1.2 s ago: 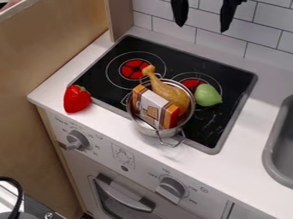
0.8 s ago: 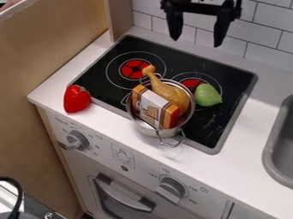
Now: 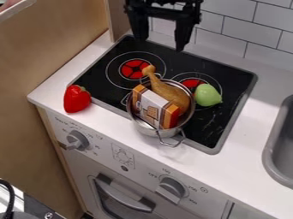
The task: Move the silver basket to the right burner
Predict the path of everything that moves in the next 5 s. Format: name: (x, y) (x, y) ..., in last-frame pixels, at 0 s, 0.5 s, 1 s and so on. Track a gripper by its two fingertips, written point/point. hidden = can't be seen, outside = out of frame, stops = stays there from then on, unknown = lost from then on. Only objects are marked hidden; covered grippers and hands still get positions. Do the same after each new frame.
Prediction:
silver metal pot: (161, 109) (161, 109) (161, 109) (161, 109) (161, 109) (161, 109) (161, 109) (160, 109) (160, 109) (157, 110) (154, 111)
toy chicken drumstick: (170, 94) (170, 94) (170, 94) (170, 94) (170, 94) (170, 94) (168, 94) (163, 93) (157, 93) (151, 94) (144, 95)
orange and white cracker box: (155, 108) (155, 108) (155, 108) (155, 108) (155, 108) (155, 108) (154, 108) (153, 108) (152, 109) (149, 112) (146, 115)
black robot gripper: (142, 42)/(179, 51) (165, 56)/(207, 65) (191, 80)/(237, 85) (198, 93)/(245, 93) (196, 94)/(242, 94) (189, 99)/(233, 101) (180, 110)/(223, 112) (180, 113)/(221, 119) (180, 117)/(219, 125) (178, 119)/(212, 126) (177, 121)/(206, 128)

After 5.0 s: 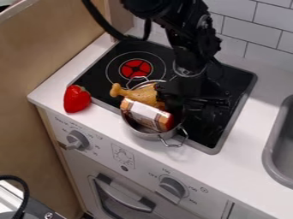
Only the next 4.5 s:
silver metal pot: (154, 111) (154, 107) (155, 102) (157, 92) (160, 80) (163, 67) (163, 61) (163, 55) (165, 49) (199, 53)
toy chicken drumstick: (144, 95) (145, 91) (146, 87) hidden hidden hidden hidden hidden hidden (126, 34)
orange and white cracker box: (146, 115) (144, 108) (142, 102) (142, 93) (144, 81) (146, 69) (146, 64) (146, 58) (147, 55) (146, 63)
black robot gripper: (177, 121)/(206, 128) (177, 110)/(196, 114) (176, 99)/(186, 101) (174, 84)/(179, 85) (169, 68)/(174, 69) (165, 52)/(169, 53) (163, 47)/(167, 48) (161, 42)/(165, 43) (154, 49)/(158, 50) (154, 75)/(159, 76)

